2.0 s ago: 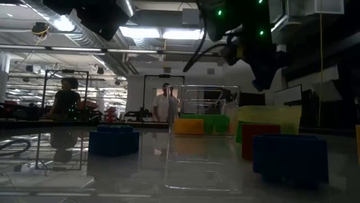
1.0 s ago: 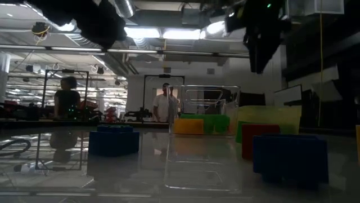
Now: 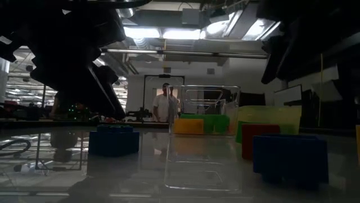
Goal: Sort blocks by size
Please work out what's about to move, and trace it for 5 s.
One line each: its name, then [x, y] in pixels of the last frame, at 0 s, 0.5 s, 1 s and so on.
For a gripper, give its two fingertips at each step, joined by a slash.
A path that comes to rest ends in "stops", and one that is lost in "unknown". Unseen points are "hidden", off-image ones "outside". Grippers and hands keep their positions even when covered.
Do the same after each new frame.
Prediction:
robot's left gripper: [120, 115]/[110, 111] [120, 118]/[111, 114] [123, 115]/[114, 110] [118, 115]/[110, 109] [116, 121]/[106, 117] [112, 142]/[101, 143] [120, 138]/[117, 138] [200, 73]/[201, 71] [241, 49]/[243, 47] [254, 71]/[261, 68] [218, 54]/[221, 49]
robot's right gripper: [277, 72]/[263, 77] [277, 58]/[260, 67] [265, 48]/[251, 59] [264, 49]/[250, 59] [264, 50]/[250, 60] [265, 50]/[251, 60] [266, 51]/[251, 60] [299, 41]/[273, 53] [323, 27]/[291, 38] [329, 28]/[295, 40] [350, 5]/[305, 30]

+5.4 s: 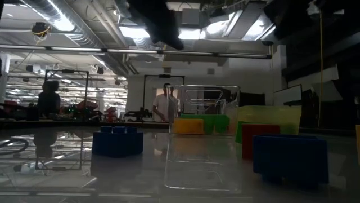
small blue block: [118, 142] [118, 142] [118, 142] [118, 142] [118, 142] [118, 142] [118, 142] [118, 142] [118, 142] [119, 142] [236, 73]
small red block: [260, 142] [260, 142] [259, 142] [263, 121] [267, 85] [269, 53] hidden hidden hidden hidden hidden
robot's left gripper: [182, 47]/[179, 38] [135, 63]/[127, 54] [123, 70]/[113, 63] [125, 69]/[115, 60] [133, 67]/[125, 60] [139, 65]/[134, 58] [140, 65]/[133, 59] [136, 66]/[123, 59] [130, 119]/[102, 122] [129, 145]/[104, 153] [227, 88]/[229, 85]
robot's right gripper: outside/[278, 25] [256, 66]/[233, 87] [244, 123]/[234, 127] [250, 138]/[243, 136] [257, 59]/[251, 61] [264, 64]/[262, 58] [265, 80]/[263, 73] [270, 78]/[265, 76] [270, 50]/[261, 54] [296, 13]/[276, 26] outside

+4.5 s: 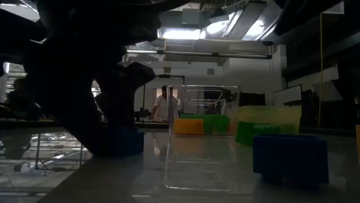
small blue block: [119, 142] [236, 73] [247, 57] hidden hidden hidden hidden hidden hidden hidden hidden
small blue block: [290, 160] [290, 160] [290, 160] [290, 160] [290, 160] [290, 160] [290, 160] [290, 160] [284, 159] [274, 157] [259, 145]
robot's left gripper: [129, 145]/[104, 153] [227, 88]/[229, 85] [248, 45]/[253, 41] [250, 68]/[259, 65] [225, 53]/[233, 47] [186, 31]/[186, 18] [158, 34]/[148, 16] [152, 27]/[141, 7] [152, 25]/[141, 4] [149, 23]/[137, 1] [146, 18]/outside
robot's right gripper: [296, 13]/[276, 26] outside outside outside outside outside/[278, 12] [329, 42]/[248, 61] [331, 77]/[245, 86] [305, 137]/[233, 129] [299, 146]/[234, 137] [268, 131]/[230, 127]

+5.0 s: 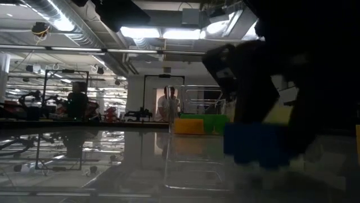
small blue block: [259, 145] [231, 79] [257, 63] [262, 67] hidden hidden hidden hidden hidden hidden hidden
long yellow block: [358, 144] [358, 144] [358, 144] [358, 144] [358, 144] [358, 144] [358, 144] [358, 144] [358, 144] [359, 139] [356, 134]
robot's left gripper: [146, 18]/outside [144, 15]/outside [124, 15]/[112, 1] [120, 27]/[110, 18] [118, 31]/[109, 24] [125, 55]/[123, 53] [136, 57]/[137, 53] [139, 53]/[142, 45] stops
robot's right gripper: [268, 131]/[230, 127] [234, 68]/[219, 68] [262, 57]/[253, 56] [266, 64]/[260, 61] [266, 72]/[263, 70] [273, 61]/[265, 63] [344, 69]/[331, 78] outside outside outside outside

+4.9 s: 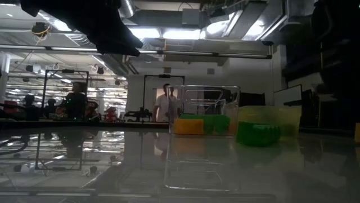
long yellow block: [358, 134] [350, 135] [307, 109] [254, 86] [212, 68] [210, 79] [196, 113] [190, 114] stops
robot's right gripper: outside outside [319, 104]/[299, 107] [224, 56]/[222, 55] [214, 65]/[215, 64] [214, 65]/[215, 65] [214, 64]/[215, 65] [239, 39]/[225, 42] [253, 100]/[235, 98] [268, 118]/[249, 116] [273, 139]/[254, 134]

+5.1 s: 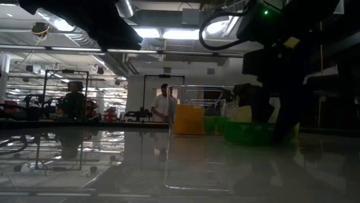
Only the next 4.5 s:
long green block: [259, 134] [230, 96] [200, 62] [205, 98] [208, 110] [209, 117] stops
robot's left gripper: [140, 47]/[141, 40] [139, 33]/[139, 25] [114, 27]/[111, 19] [100, 20]/[96, 13] [93, 28]/[88, 21] [88, 35]/[83, 25] [92, 46]/[87, 37] [95, 52]/[89, 43] stops
robot's right gripper: [271, 138]/[255, 134] [240, 98]/[225, 97] [203, 61]/[197, 57] [201, 71]/[199, 66] [214, 50]/[213, 47] [252, 19]/[248, 25] [277, 21]/[273, 31] [293, 24]/[283, 39] [284, 39]/[277, 51] [280, 56]/[276, 64]

